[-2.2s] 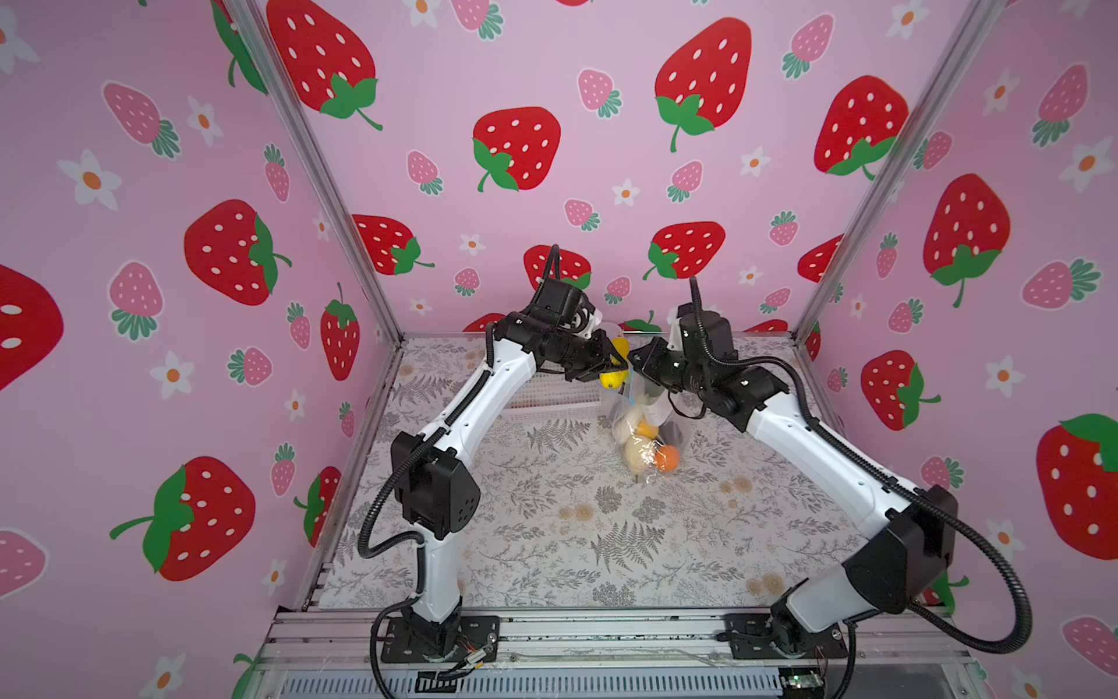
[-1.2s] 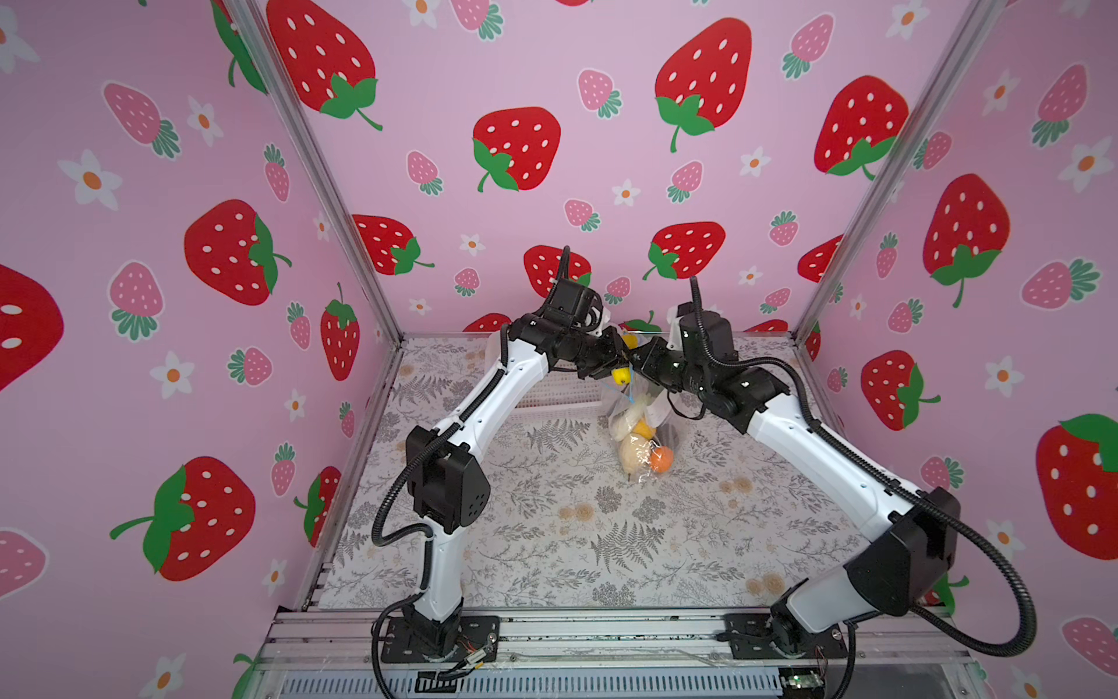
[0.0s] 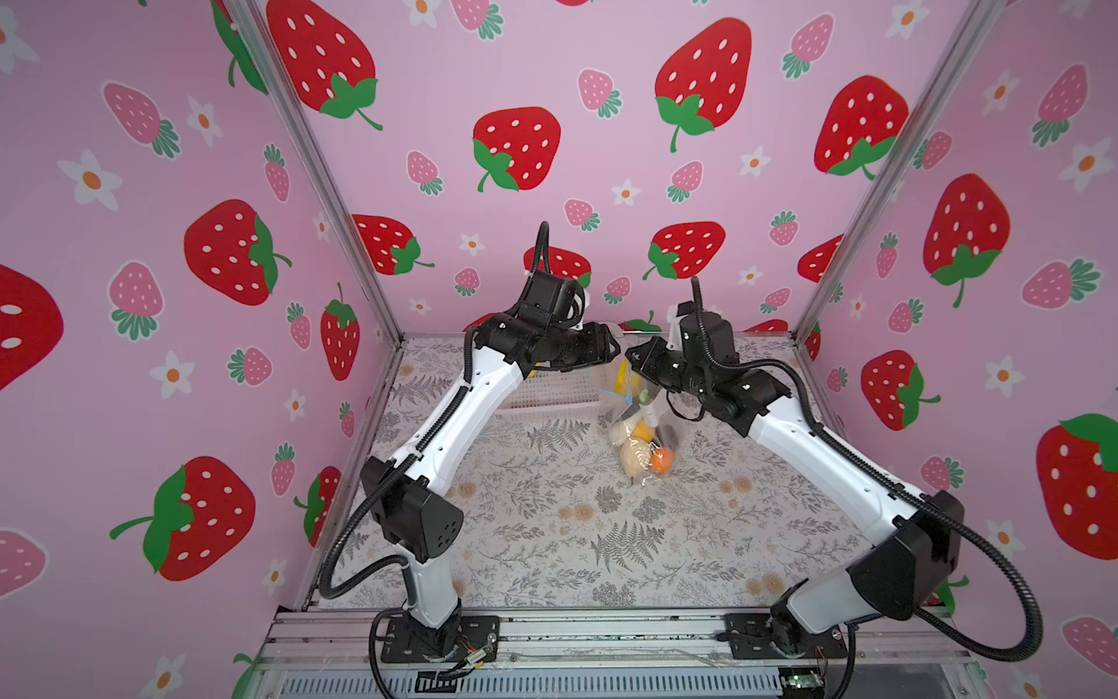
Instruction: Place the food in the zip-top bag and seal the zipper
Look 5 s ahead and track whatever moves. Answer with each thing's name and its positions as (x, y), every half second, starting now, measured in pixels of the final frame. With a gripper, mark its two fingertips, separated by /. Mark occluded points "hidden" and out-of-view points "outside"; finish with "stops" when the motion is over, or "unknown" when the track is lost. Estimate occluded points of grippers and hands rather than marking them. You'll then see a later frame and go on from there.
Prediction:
robot's left gripper: (595, 357)/(621, 351) (535, 350)/(561, 341) (522, 350)/(547, 344) (525, 365)/(548, 359) (521, 361)/(544, 354) (520, 365)/(543, 358) (521, 365)/(541, 359) (523, 366)/(540, 360) (523, 364)/(540, 358) (535, 374)/(554, 368) (547, 369)/(568, 363)

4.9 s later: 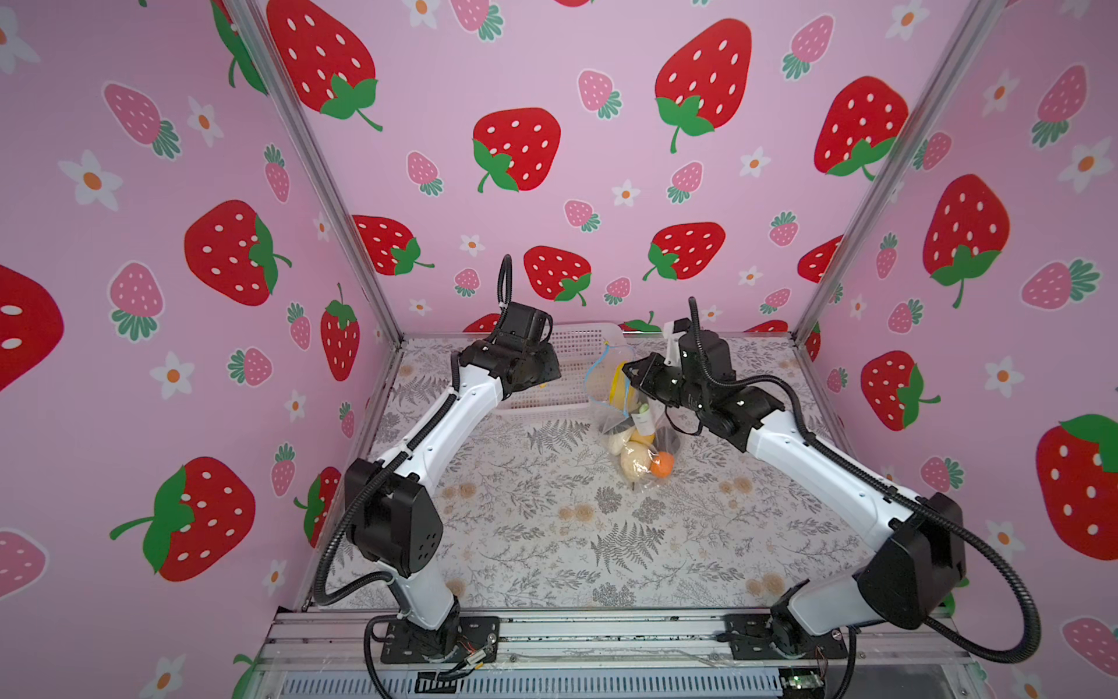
clear zip-top bag with blue zipper: (631, 412) (634, 414) (635, 415) (635, 416) (634, 416) (634, 416) (634, 416) (634, 416) (635, 416) (627, 427) (615, 440)
long yellow toy food: (618, 386) (620, 393) (622, 395) (624, 397) (626, 399) (627, 401) (627, 402) (627, 402) (631, 402) (624, 419) (613, 440)
small round yellow fruit: hidden hidden hidden (608, 392) (605, 398) (606, 403) (606, 404) (606, 404) (609, 402) (607, 424) (603, 451)
orange fruit: (662, 463) (662, 463) (663, 463) (664, 463) (664, 463) (664, 463) (664, 463) (664, 463) (665, 463) (650, 472) (631, 484)
white radish with green leaves: (643, 419) (645, 419) (646, 421) (646, 421) (647, 421) (648, 421) (648, 421) (648, 421) (651, 421) (628, 436) (597, 454)
robot's left gripper: (536, 371)/(556, 365) (578, 373)/(599, 369) (592, 372)/(613, 369) (595, 374)/(616, 371) (592, 374)/(619, 370) (581, 368)/(607, 365) (578, 372)/(593, 369) (584, 378)/(593, 376) (592, 379)/(592, 378) (614, 380)/(614, 380) (619, 400)/(620, 400)
robot's right gripper: (624, 365)/(624, 365) (619, 366)/(620, 367) (618, 367)/(618, 368) (618, 366)/(618, 367) (618, 366)/(619, 366) (621, 364)/(622, 365) (621, 364)/(622, 365) (621, 364)/(622, 365) (623, 364)/(624, 365) (652, 375)/(653, 376) (631, 402)/(632, 402)

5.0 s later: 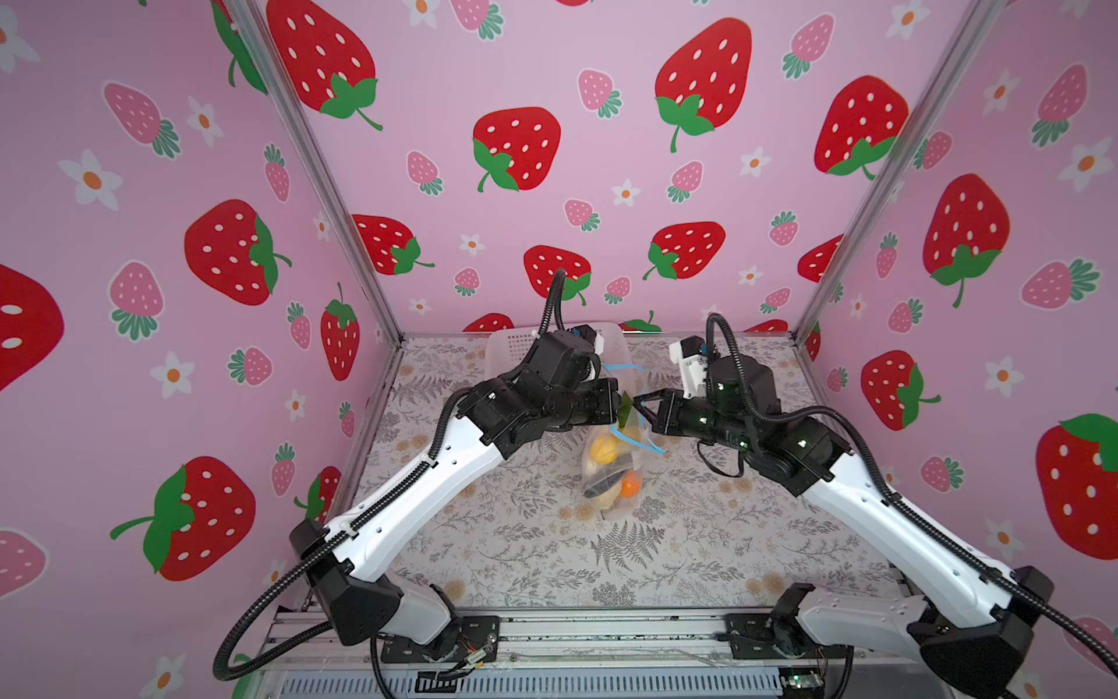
clear zip-top bag with blue zipper: (615, 440) (583, 458) (568, 444) (568, 439) (570, 437) (570, 437) (573, 438) (592, 446) (603, 451) (608, 453) (611, 454)
long yellow toy food: (613, 440) (570, 461) (564, 463) (566, 460) (568, 458) (568, 458) (570, 458) (592, 461) (610, 465) (617, 466) (622, 467)
small round yellow fruit: (603, 451) (568, 470) (575, 474) (580, 474) (582, 472) (582, 472) (588, 474) (622, 479) (642, 483) (651, 484) (659, 482)
orange fruit: (631, 484) (603, 489) (542, 484) (542, 484) (543, 484) (543, 484) (548, 486) (575, 493) (591, 498) (598, 501) (604, 503)
white radish with green leaves: (597, 454) (557, 470) (554, 479) (556, 477) (557, 477) (557, 477) (561, 477) (580, 479) (596, 482) (604, 484) (611, 486)
robot's left gripper: (619, 400)/(620, 400) (584, 414)/(585, 414) (566, 417)/(567, 416) (567, 411)/(568, 411) (570, 411)/(571, 411) (570, 410)/(571, 410) (569, 411)/(570, 411) (557, 409)/(573, 409) (538, 420)/(554, 426) (513, 424)/(523, 427) (523, 428)/(541, 440)
robot's right gripper: (631, 402)/(632, 402) (578, 400)/(580, 400) (562, 398)/(573, 394) (624, 444)/(635, 407) (618, 439)/(625, 414) (612, 427)/(615, 417) (610, 419)/(610, 419) (613, 403)/(613, 403) (629, 398)/(629, 398) (649, 398)/(649, 398) (658, 404)/(658, 404)

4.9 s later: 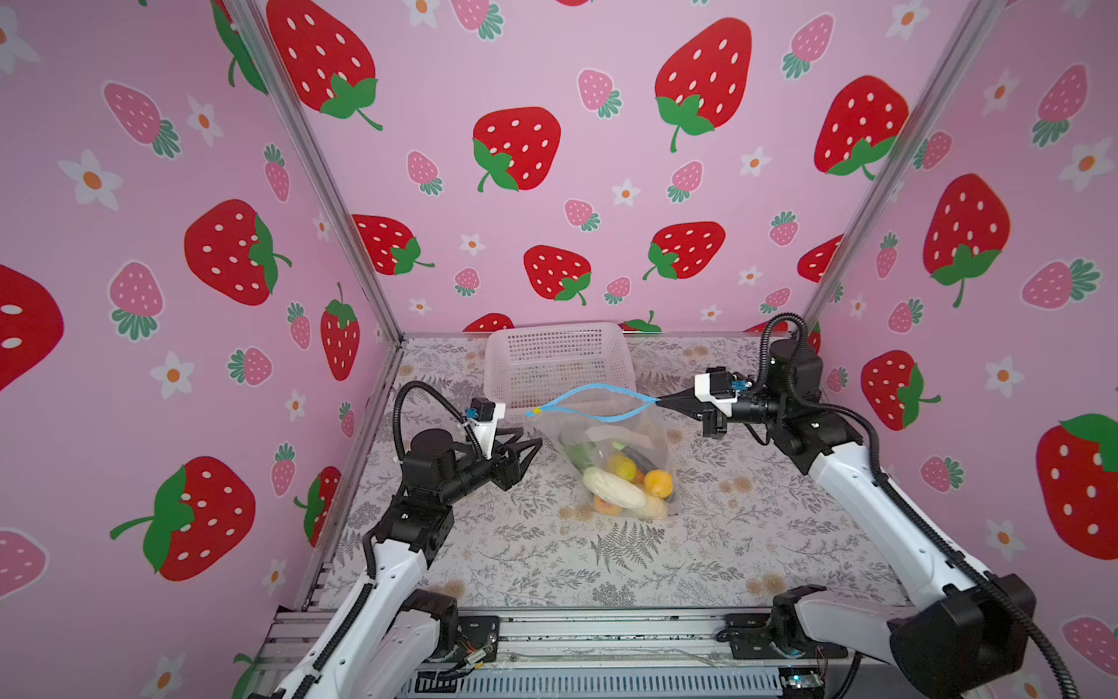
long yellow toy food: (622, 467) (622, 465) (622, 465) (597, 458) stops
small round yellow fruit: (659, 484) (660, 480) (660, 479) (639, 468) (633, 462) stops
orange fruit: (604, 503) (607, 502) (608, 502) (590, 492) (585, 488) (585, 486) (587, 490) stops
robot's left gripper: (522, 431)/(540, 441) (531, 415)/(546, 426) (539, 418)/(541, 421) (536, 414)/(536, 414) (531, 416)/(532, 417) (540, 422)/(541, 422) (559, 427)/(560, 427) stops
robot's right gripper: (657, 403)/(657, 403) (660, 402)/(660, 402) (660, 400)/(660, 400) (662, 397)/(662, 397) (668, 390)/(668, 390) (666, 395)/(668, 388) (609, 422)/(609, 380) (574, 431)/(571, 399) (563, 432)/(559, 409) (561, 428)/(559, 417) (562, 422)/(561, 418)

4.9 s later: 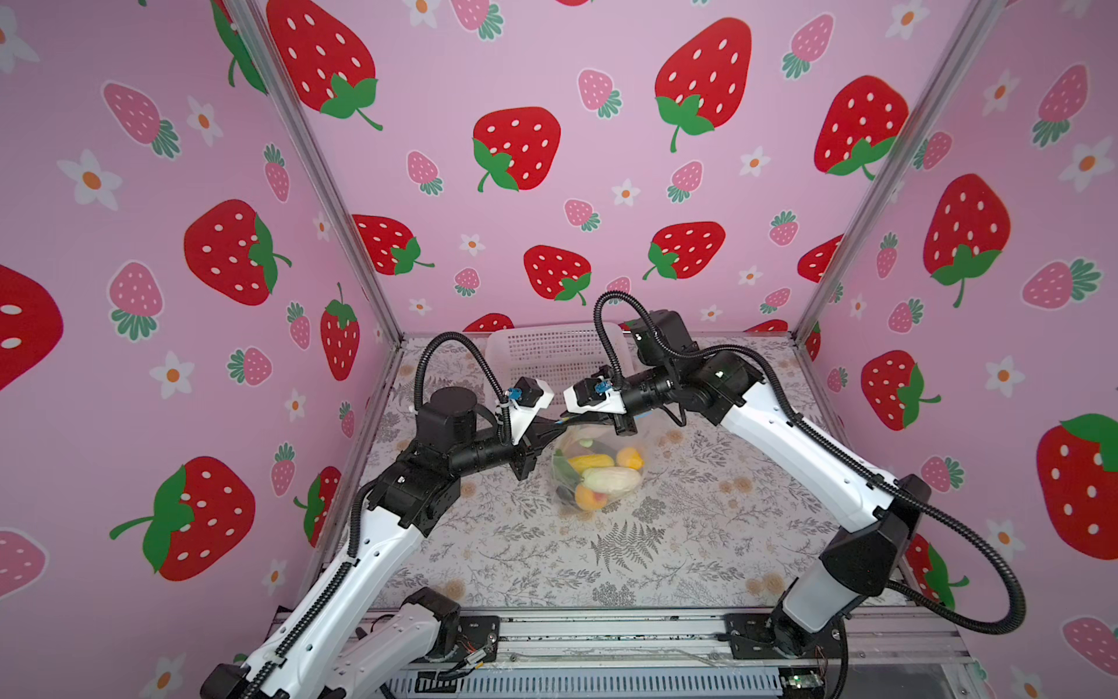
clear zip-top bag with blue zipper: (603, 453) (599, 453) (596, 453) (588, 452) (582, 451) (579, 450) (578, 449) (577, 449) (576, 451) (569, 457) (541, 480)
long yellow toy food: (590, 461) (589, 460) (585, 460) (580, 459) (575, 458) (571, 458) (568, 458) (565, 458) (562, 458) (557, 461) (537, 478)
small round yellow fruit: (629, 460) (627, 460) (624, 463) (620, 466) (617, 468) (614, 467) (612, 467) (607, 468) (604, 469) (603, 470) hidden
orange fruit: (589, 496) (583, 495) (578, 495) (572, 492) (566, 489) (563, 489) (561, 489) (557, 489) (553, 489) (546, 491) (513, 498)
white radish with green leaves: (606, 477) (604, 477) (599, 479) (593, 479) (587, 479) (584, 478) (582, 477) (579, 478) (576, 480) (567, 484) (529, 504)
robot's left gripper: (565, 426)/(565, 427) (561, 421)/(561, 422) (550, 417)/(551, 417) (526, 412)/(527, 412) (516, 407)/(517, 408) (513, 407)/(514, 408) (510, 406)/(511, 407) (517, 410)/(518, 410) (515, 412)/(516, 413) (485, 400)/(522, 415) (432, 407)/(482, 408)
robot's right gripper: (562, 423)/(561, 418) (561, 415)/(560, 411) (564, 411)/(564, 408) (582, 406)/(582, 403) (622, 400)/(622, 397) (640, 400)/(640, 397) (642, 410)/(647, 389) (561, 421)/(563, 385) (562, 413)/(563, 404) (561, 414)/(561, 413) (531, 419)/(532, 419)

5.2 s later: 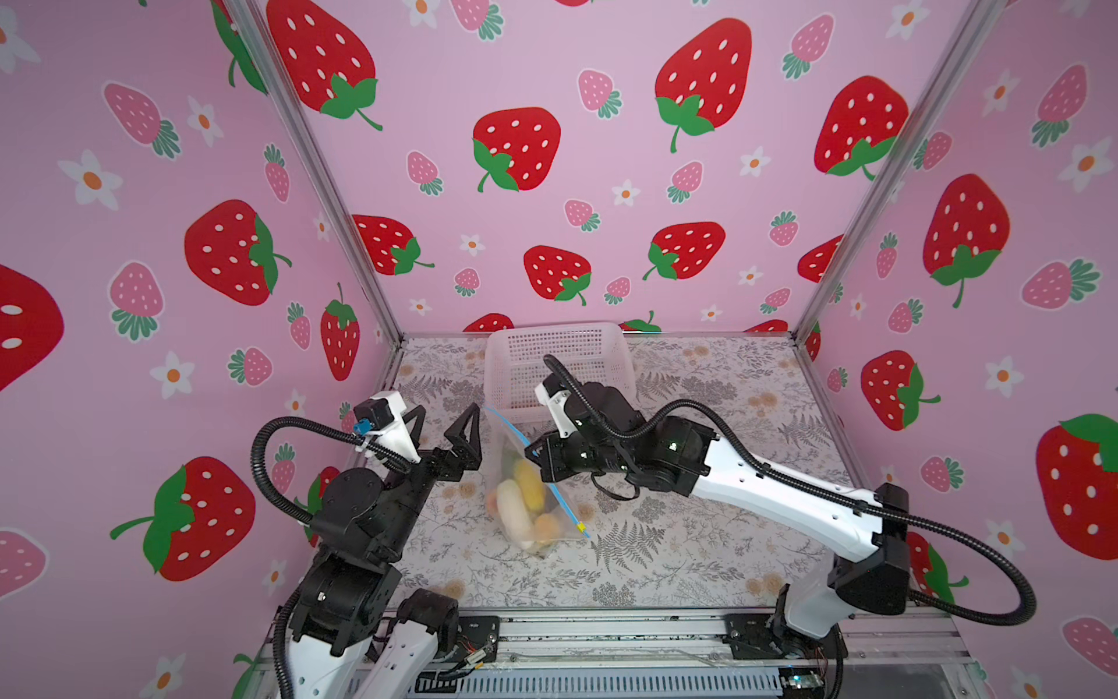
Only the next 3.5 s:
clear zip-top bag with blue zipper: (529, 489) (623, 484) (664, 488) stops
long yellow toy food: (529, 484) (602, 469) (641, 459) stops
small round yellow fruit: hidden (631, 510) (656, 514) stops
orange fruit: (500, 502) (583, 487) (628, 484) stops
white radish with green leaves: (514, 512) (613, 488) (678, 493) stops
robot's left gripper: (426, 407)/(476, 405) (458, 402)/(504, 397) (475, 408)/(518, 403) (455, 454)/(499, 446) (428, 461)/(472, 456) (440, 436)/(483, 434) stops
robot's right gripper: (527, 444)/(527, 444) (706, 451)/(706, 452) (725, 476)/(727, 478) (746, 423)/(770, 434) (757, 436)/(791, 439) (744, 429)/(787, 431) (736, 414)/(779, 415) (733, 418)/(775, 419)

